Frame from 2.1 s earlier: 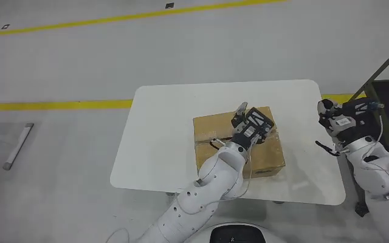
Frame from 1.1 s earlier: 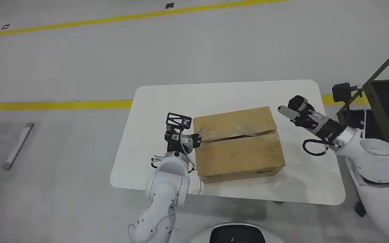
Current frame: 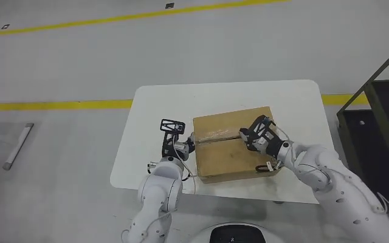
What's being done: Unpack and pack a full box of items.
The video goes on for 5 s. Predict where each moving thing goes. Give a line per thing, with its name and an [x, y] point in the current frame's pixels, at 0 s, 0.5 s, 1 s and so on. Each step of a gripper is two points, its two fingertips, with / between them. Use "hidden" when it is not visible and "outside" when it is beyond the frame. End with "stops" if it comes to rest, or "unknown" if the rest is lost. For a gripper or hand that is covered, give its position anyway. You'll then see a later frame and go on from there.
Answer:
robot's left gripper: [176, 131]/[195, 134] [176, 126]/[212, 134] [187, 123]/[203, 125] [176, 123]/[212, 131] [174, 124]/[211, 131] [174, 124]/[211, 131] [174, 124]/[211, 131] [174, 124]/[211, 131] [174, 124]/[210, 131] [172, 124]/[209, 130] [176, 122]/[212, 129]
robot's right gripper: [238, 132]/[238, 132] [242, 134]/[242, 134] [269, 107]/[270, 107] [278, 118]/[286, 118] [269, 121]/[282, 123] [257, 121]/[271, 123] [255, 128]/[263, 130] [253, 126]/[261, 126] [244, 129]/[248, 129] [248, 129]/[248, 129] [262, 142]/[262, 142]

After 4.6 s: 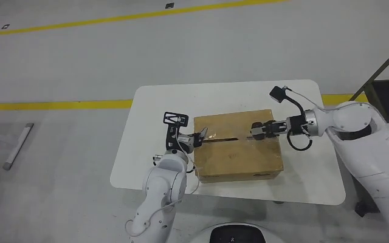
robot's left gripper: [172, 124]/[209, 130] [179, 122]/[212, 129] [202, 125]/[202, 126] [212, 128]/[212, 128] [227, 137]/[227, 137] [228, 136]/[229, 137] [231, 133]/[234, 135] [242, 132]/[242, 132] [249, 123]/[255, 127] [173, 110]/[211, 120] [135, 127]/[175, 129]
robot's right gripper: [249, 133]/[249, 133] [264, 141]/[264, 141] [264, 134]/[264, 133] [266, 133]/[266, 133] [266, 133]/[266, 133] [265, 132]/[270, 129] [269, 109]/[287, 101] [295, 90]/[296, 90] [307, 94]/[307, 94] [281, 104]/[281, 104] [231, 138]/[231, 138]

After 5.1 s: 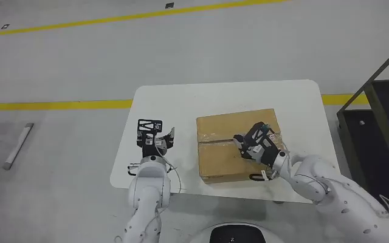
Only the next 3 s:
brown cardboard box: [241, 146] [241, 146] [241, 146] [241, 146] [235, 147] [230, 148] [226, 148]
robot's left gripper: [137, 127]/[176, 130] [148, 126]/[186, 130] [152, 125]/[189, 130] [153, 123]/[190, 129] [155, 117]/[194, 124] [150, 125]/[192, 134] [153, 125]/[195, 135]
robot's right gripper: [232, 139]/[232, 139] [250, 134]/[250, 134] [264, 131]/[264, 131] [293, 122]/[293, 122] [272, 133]/[272, 133] [330, 113]/[331, 112] [323, 135]/[370, 122]

